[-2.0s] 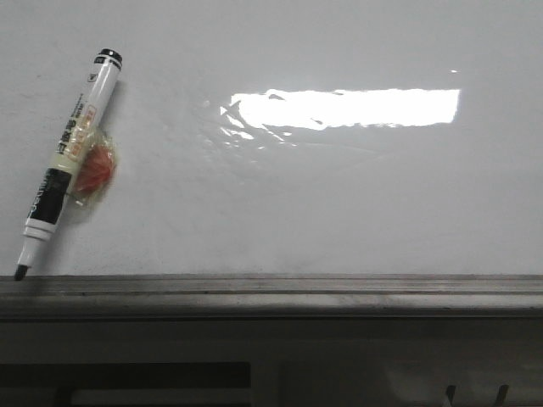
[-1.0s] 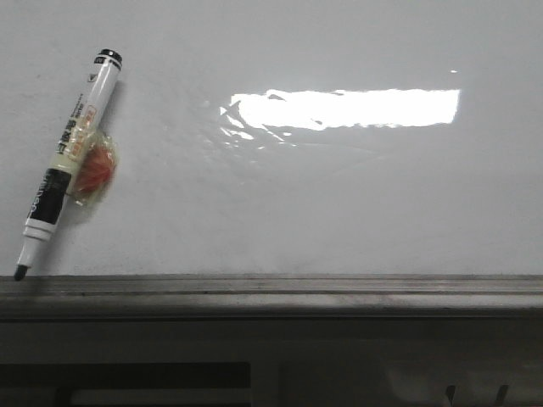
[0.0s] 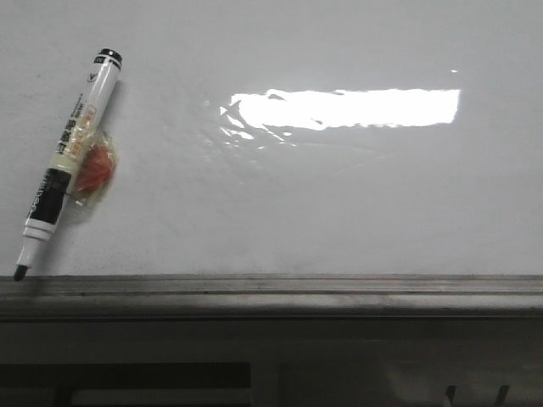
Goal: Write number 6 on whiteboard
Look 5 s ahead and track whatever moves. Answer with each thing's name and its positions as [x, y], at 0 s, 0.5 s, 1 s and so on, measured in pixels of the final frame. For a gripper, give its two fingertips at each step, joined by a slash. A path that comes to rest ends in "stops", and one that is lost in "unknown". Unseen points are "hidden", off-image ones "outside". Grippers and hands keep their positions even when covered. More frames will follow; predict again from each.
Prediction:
whiteboard marker with taped red magnet: [70, 159] [70, 159] [70, 159] [70, 159] [70, 159] [70, 159] [70, 159] [70, 159] [79, 155] [119, 135] [160, 114]
left gripper: outside outside outside outside outside outside outside [105, 203]/[41, 175] [88, 197]/[57, 180] [122, 187]/[95, 166] [156, 178]/[134, 151]

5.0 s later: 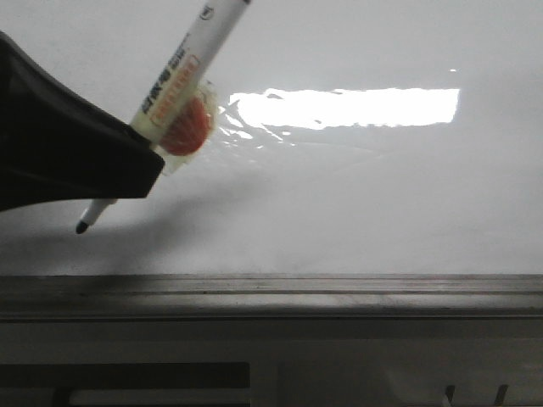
whiteboard marker with taped red magnet: [160, 114] [200, 124] [201, 117] [206, 107] [245, 29] [251, 32] [263, 56] [307, 82] [243, 96] [238, 104] [219, 110]
left gripper: [156, 178]/[134, 151] [175, 199]/[156, 160] [183, 189]/[162, 148] [183, 194]/[160, 148] outside outside outside outside outside [114, 105]/[79, 54] [155, 146]/[125, 102]
right gripper: outside [376, 110]/[453, 102] [179, 51]/[270, 61] [174, 86]/[222, 88] outside outside [257, 17]/[298, 23] [297, 48]/[339, 50] [230, 63]/[276, 64] [222, 64]/[275, 63] [201, 68]/[260, 67]

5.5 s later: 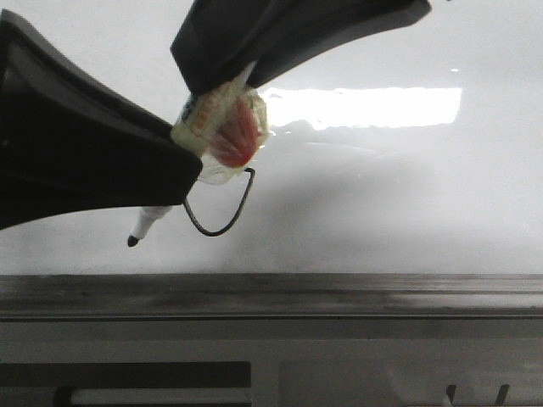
whiteboard marker with taped red magnet: [202, 115] [173, 122] [116, 134] [67, 144] [67, 140] [68, 139] [69, 143] [70, 147] stops
left gripper: [193, 183]/[168, 146] [168, 181]/[142, 149] [120, 177]/[91, 155] [78, 173]/[46, 160] [83, 169]/[45, 152] [90, 162]/[48, 149] [86, 137]/[40, 155] [83, 113]/[31, 162] outside outside outside
right gripper: [182, 71]/[246, 70] [195, 63]/[217, 56] [222, 47]/[160, 31] [245, 32]/[110, 8] [245, 32]/[110, 8] [245, 32]/[110, 8] [245, 32]/[110, 8] [245, 32]/[110, 8] outside outside outside

